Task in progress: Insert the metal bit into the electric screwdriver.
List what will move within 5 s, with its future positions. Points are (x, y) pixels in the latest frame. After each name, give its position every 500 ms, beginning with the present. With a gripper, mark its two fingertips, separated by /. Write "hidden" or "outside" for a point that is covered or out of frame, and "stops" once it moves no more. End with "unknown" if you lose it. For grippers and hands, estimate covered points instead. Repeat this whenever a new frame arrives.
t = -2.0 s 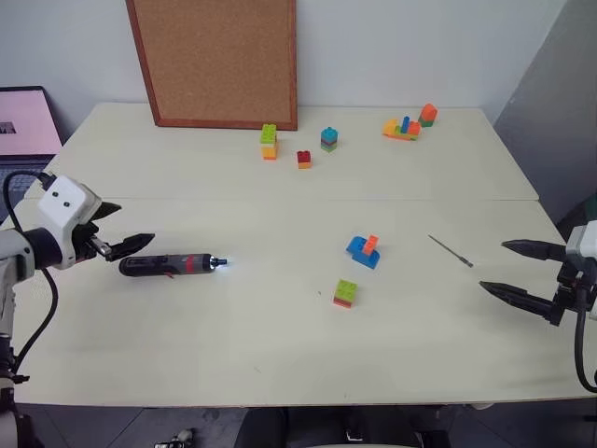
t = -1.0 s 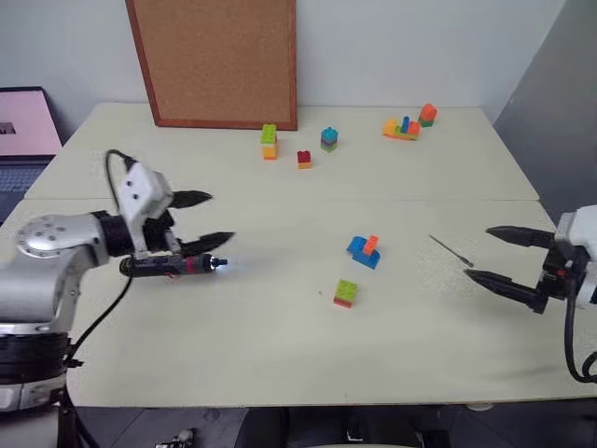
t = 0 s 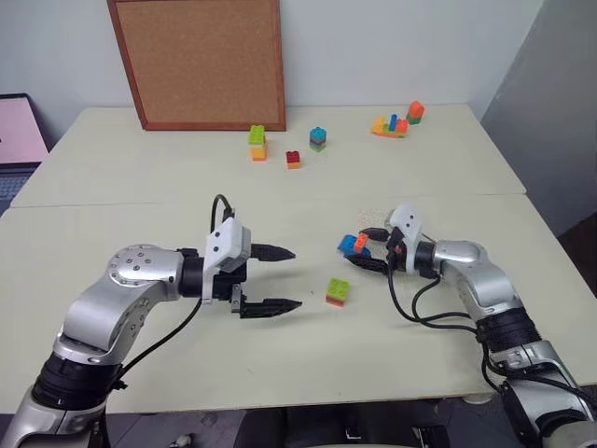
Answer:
black electric screwdriver: hidden (164, 267) (165, 269) (161, 271) (153, 274) (159, 270) (160, 269) (164, 267) (158, 273) (158, 273) (161, 269)
blue and orange block stack: (354, 248) (359, 247) (499, 238) (527, 259) (520, 255) (528, 262) (527, 262) (533, 265) (523, 259) (523, 259) (529, 262)
green and red block stack: (337, 292) (338, 292) (339, 291) (335, 292) (328, 292) (336, 293) (335, 298) (416, 288) (532, 297) (519, 289) (525, 292)
left gripper: (297, 256)/(302, 303) (302, 264)/(306, 313) (340, 262)/(344, 316) (350, 264)/(352, 316) (291, 269)/(294, 315) (271, 279)/(270, 327) (275, 283)/(273, 331) (314, 276)/(312, 328) (343, 265)/(341, 316) (327, 254)/(330, 302) (250, 217)/(253, 262)
right gripper: (359, 231)/(344, 257) (362, 236)/(353, 253) (493, 233)/(484, 241) (524, 252)/(516, 262) (528, 211)/(479, 235) (342, 268)/(328, 307) (330, 284)/(324, 305) (415, 277)/(403, 290) (534, 287)/(518, 290) (588, 256)/(531, 263) (396, 245)/(374, 294)

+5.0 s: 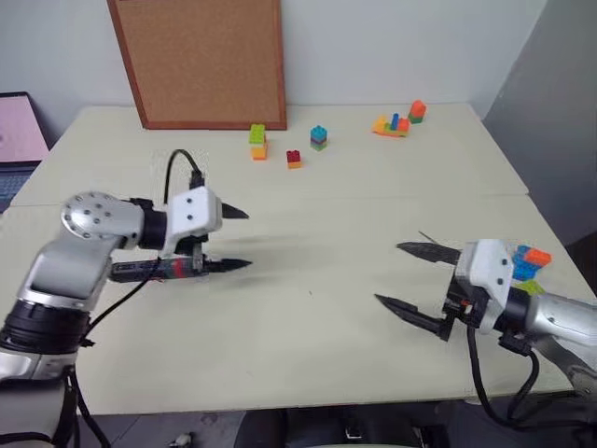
black electric screwdriver: (161, 269) (157, 270) (157, 270) (157, 270) (157, 271) (264, 240) (306, 231) (292, 236) (286, 239) (325, 223) (328, 225)
left gripper: (250, 217)/(253, 262) (192, 227)/(184, 275) (189, 245)/(185, 288) (198, 250)/(192, 287) (195, 260)/(192, 281) (287, 215)/(293, 235) (318, 201)/(330, 216) (290, 209)/(309, 222) (281, 214)/(299, 227) (320, 197)/(340, 210) (324, 199)/(344, 212)
right gripper: (396, 245)/(374, 294) (351, 264)/(338, 315) (327, 271)/(315, 324) (326, 273)/(314, 327) (329, 269)/(317, 323) (358, 257)/(343, 307) (368, 233)/(351, 284) (372, 234)/(354, 285) (386, 231)/(368, 278) (463, 220)/(431, 244) (456, 226)/(431, 243)

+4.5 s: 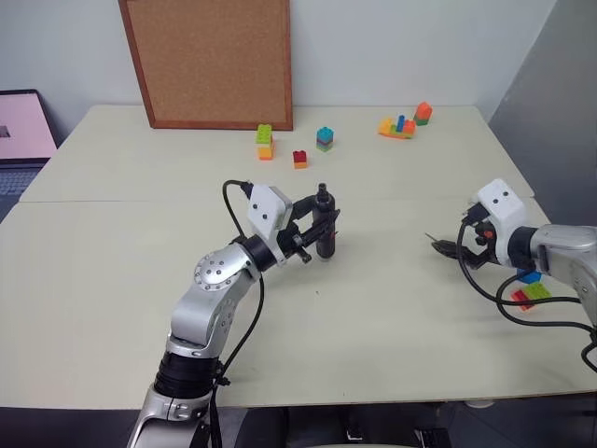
black electric screwdriver: (325, 223) (328, 225) (331, 226) (334, 228) (331, 226) (328, 224) (334, 234) (341, 243) (344, 246) stops
thin metal bit: (448, 249) (446, 249) (445, 248) (444, 247) (419, 212) (395, 176) (387, 158) (382, 155) (373, 167) (361, 181) (363, 182)
left gripper: (320, 197)/(340, 210) (324, 199)/(344, 212) (329, 201)/(348, 215) (332, 203)/(352, 217) (330, 200)/(348, 215) (328, 197)/(345, 214) (336, 206)/(352, 224) (344, 216)/(359, 234) (348, 219)/(364, 239) stops
right gripper: (463, 220)/(431, 244) (456, 226)/(431, 243) (449, 231)/(432, 242) (442, 235)/(432, 241) (420, 201)/(413, 206) (398, 166)/(395, 171) (392, 147)/(389, 151) (387, 142)/(384, 147) (376, 153)/(373, 159) (363, 168)/(360, 174) (365, 169)/(362, 174)

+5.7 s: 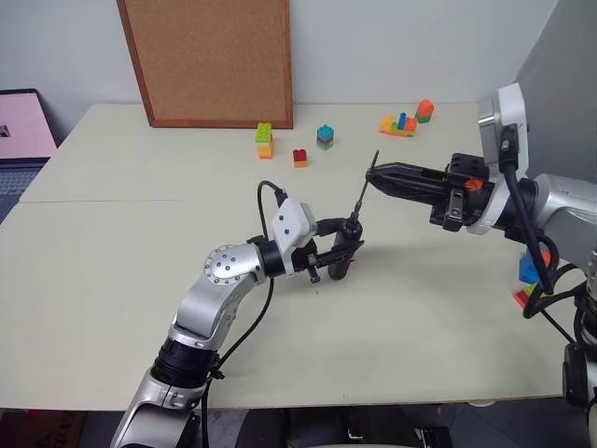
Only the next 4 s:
black electric screwdriver: (345, 247) (345, 247) (345, 247) (346, 248) (346, 249) (346, 247) (309, 220) (289, 209) (295, 215)
thin metal bit: (367, 183) (366, 181) (362, 188) (360, 193) (360, 195) (361, 192) (347, 184) (350, 211) (357, 231)
blue and orange block stack: (536, 266) (536, 266) (536, 268) (537, 269) (538, 269) (539, 268) (542, 267) (550, 273) (549, 273)
green and red block stack: (533, 296) (533, 296) (533, 297) (535, 297) (535, 298) (535, 298) (537, 299) (545, 305) (544, 304)
left gripper: (350, 221)/(365, 242) (350, 221)/(365, 242) (350, 221)/(365, 242) (350, 222)/(365, 243) (350, 223)/(365, 243) (350, 220)/(364, 240) (324, 201)/(331, 221) (316, 203)/(314, 222) (323, 204)/(320, 233)
right gripper: (368, 170)/(366, 175) (367, 168)/(364, 173) (363, 175)/(360, 180) (361, 180)/(359, 186) (359, 190)/(356, 197) (372, 186)/(361, 207) (424, 156)/(400, 196) (432, 187)/(415, 233) (419, 206)/(408, 252)

